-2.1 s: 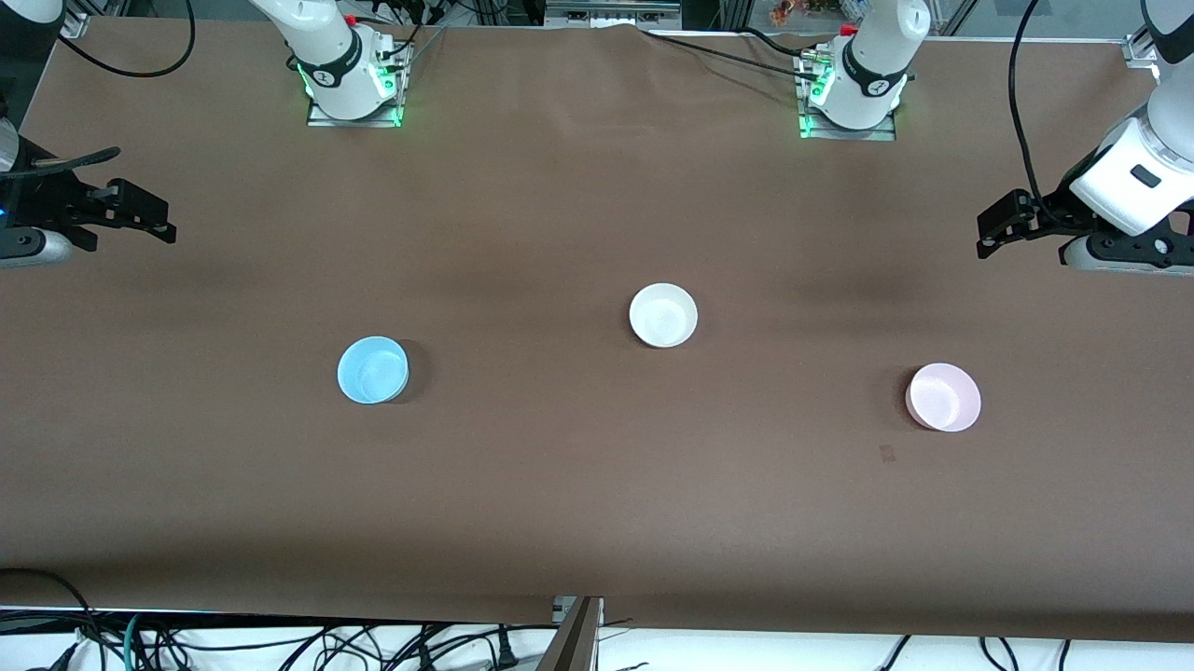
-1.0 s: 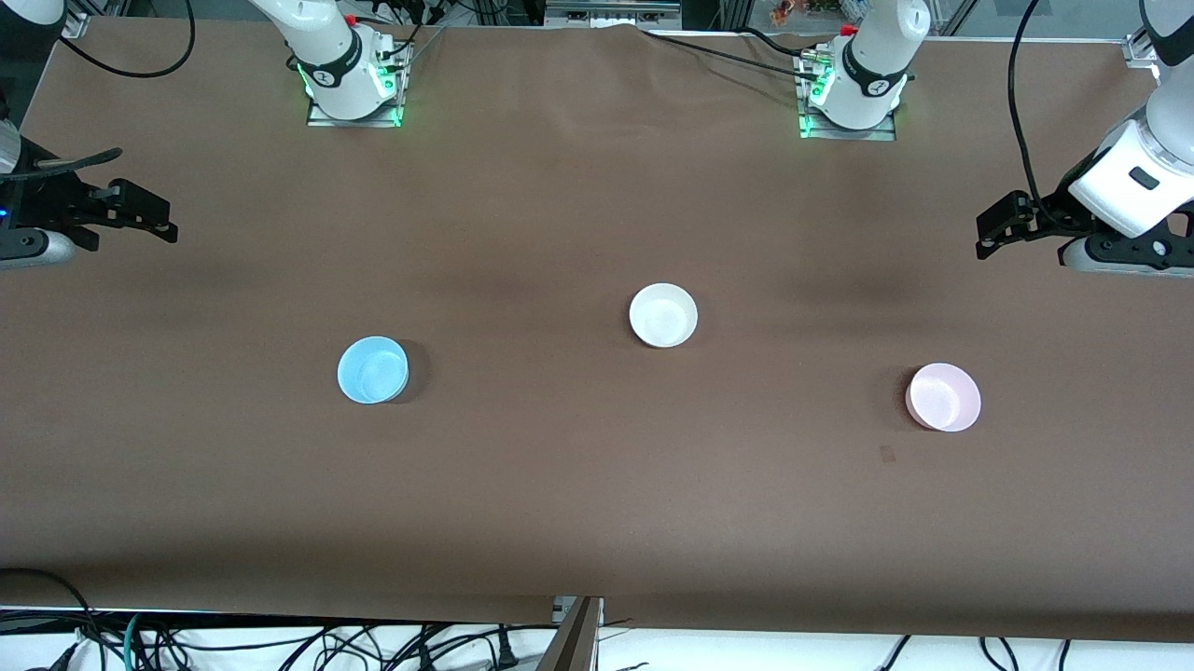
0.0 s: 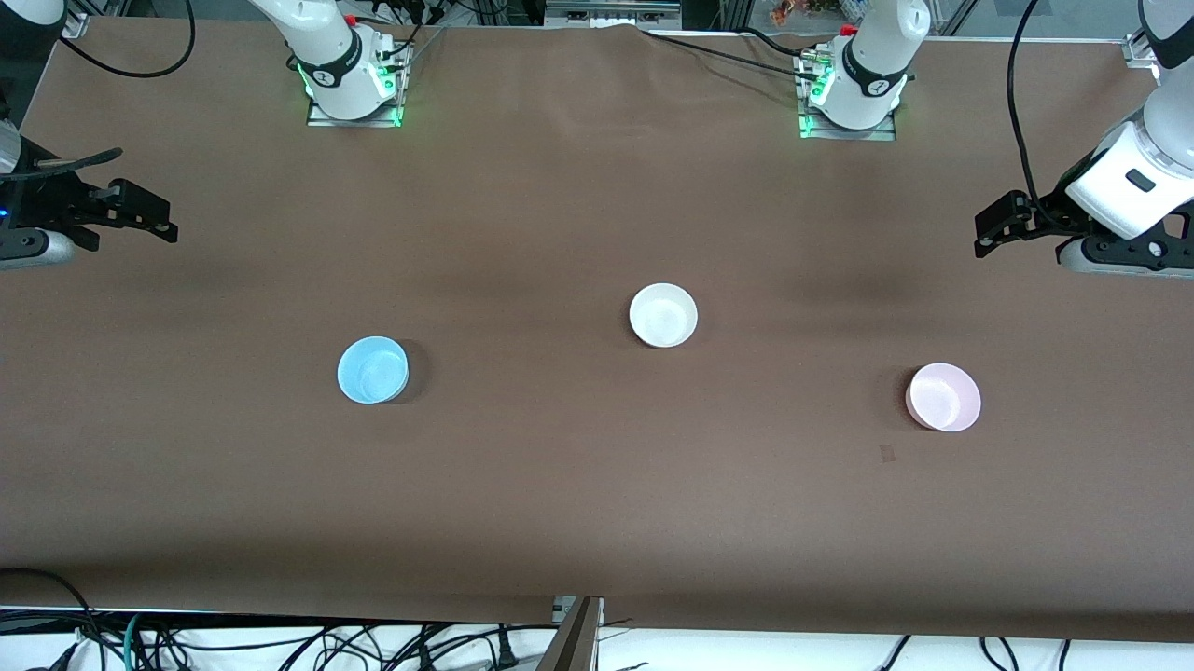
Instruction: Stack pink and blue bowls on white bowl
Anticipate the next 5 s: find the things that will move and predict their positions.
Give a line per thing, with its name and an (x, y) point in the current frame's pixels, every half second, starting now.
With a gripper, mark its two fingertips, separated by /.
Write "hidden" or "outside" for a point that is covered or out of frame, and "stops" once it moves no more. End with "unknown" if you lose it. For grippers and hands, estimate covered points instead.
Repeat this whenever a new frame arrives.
pink bowl: (944, 397) (944, 397) (944, 397) (944, 397) (944, 397) (944, 397) (941, 394) (932, 387) (863, 354) (737, 315) (673, 301)
robot's left gripper: (979, 251)/(1054, 256) (970, 295)/(1041, 299) (991, 373)/(1060, 374) (988, 432)/(1050, 433) (959, 422)/(1014, 429) (956, 401)/(998, 408) (969, 405)/(973, 406) (962, 404)/(964, 404) (898, 376)/(900, 377) (734, 321)/(736, 321) (702, 309)/(704, 309)

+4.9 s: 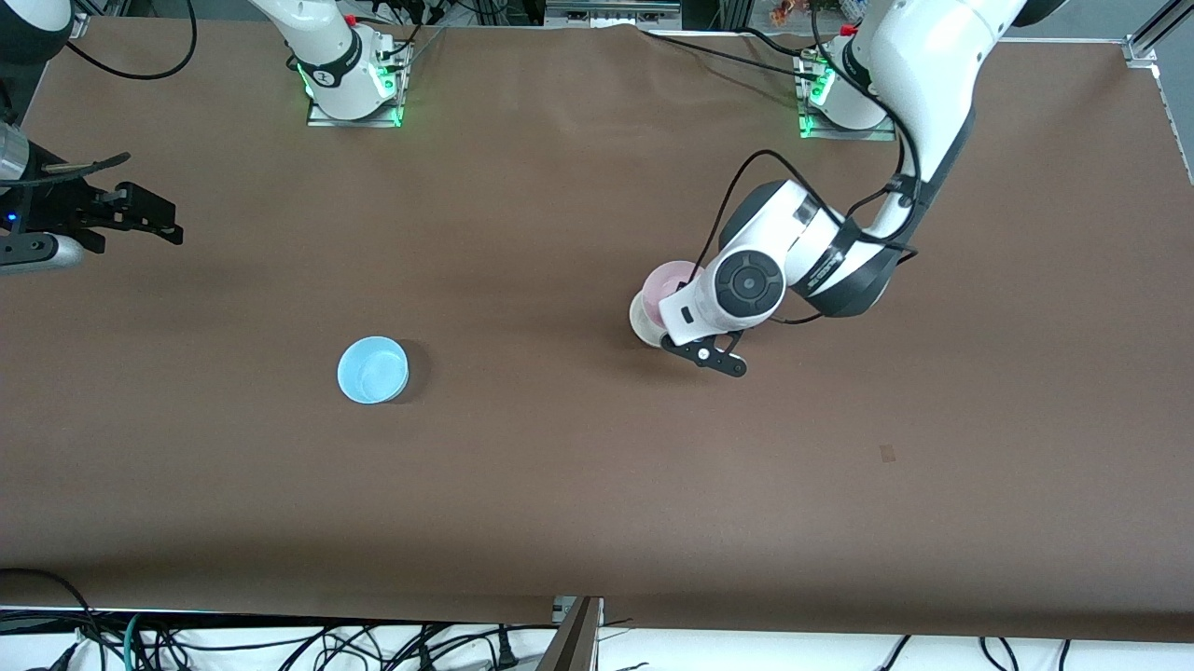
pink bowl: (679, 296) (662, 309) stops
robot's left gripper: (707, 308)/(709, 308) (689, 320)/(690, 321) (685, 321)/(686, 322) (685, 319)/(687, 320) (686, 320)/(688, 320) (686, 324)/(687, 324) (685, 323)/(687, 324) (670, 320)/(707, 332) (725, 331)/(783, 344) (852, 355)/(920, 356) (894, 364)/(965, 361)
robot's right gripper: (105, 245)/(176, 238) (104, 245)/(175, 238) (103, 246)/(175, 237) (101, 246)/(173, 237) (90, 257)/(163, 249) (70, 253)/(137, 249) (70, 240)/(139, 235) (76, 239)/(149, 233) (73, 231)/(146, 225) (167, 278)/(230, 270) (267, 377)/(319, 369)

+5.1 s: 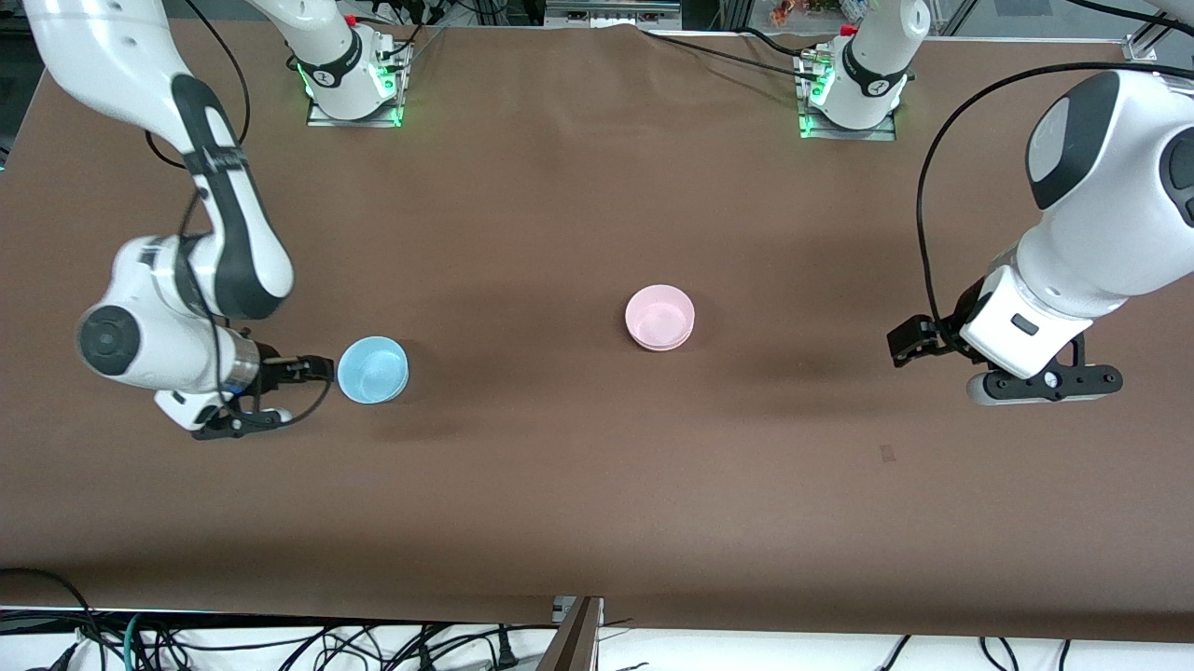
blue bowl: (373, 369) (373, 369) (373, 369) (386, 368) (401, 366) (485, 351) (627, 313) (655, 310) stops
robot's left gripper: (897, 359)/(968, 355) (933, 297)/(1008, 295) (927, 268)/(997, 267) (925, 246)/(996, 244) stops
robot's right gripper: (275, 383)/(327, 376) (299, 384)/(348, 376) (321, 375)/(348, 370) (337, 372)/(338, 372) (349, 370)/(349, 370) (447, 346)/(448, 346) (597, 304)/(598, 304) (623, 298)/(623, 299) stops

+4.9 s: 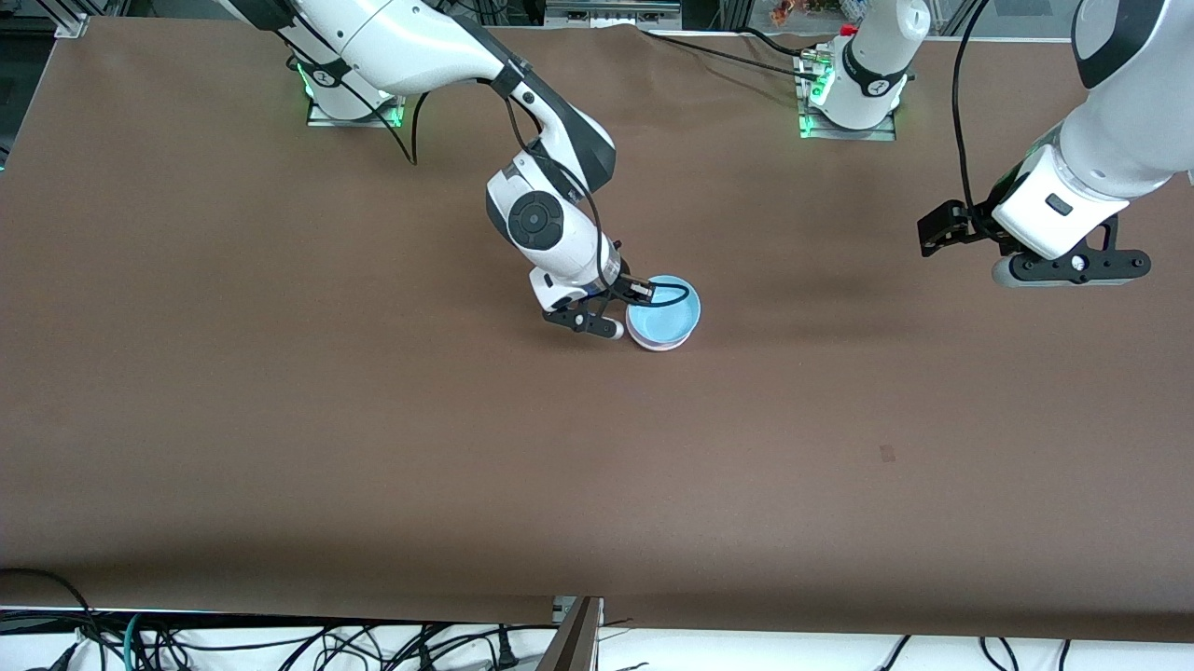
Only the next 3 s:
robot's right gripper: (632, 301)/(633, 301) (627, 305)/(628, 306) (615, 302)/(644, 313) (548, 314)/(598, 331) (340, 255)/(406, 262) (263, 215)/(331, 214) (230, 243)/(297, 248)

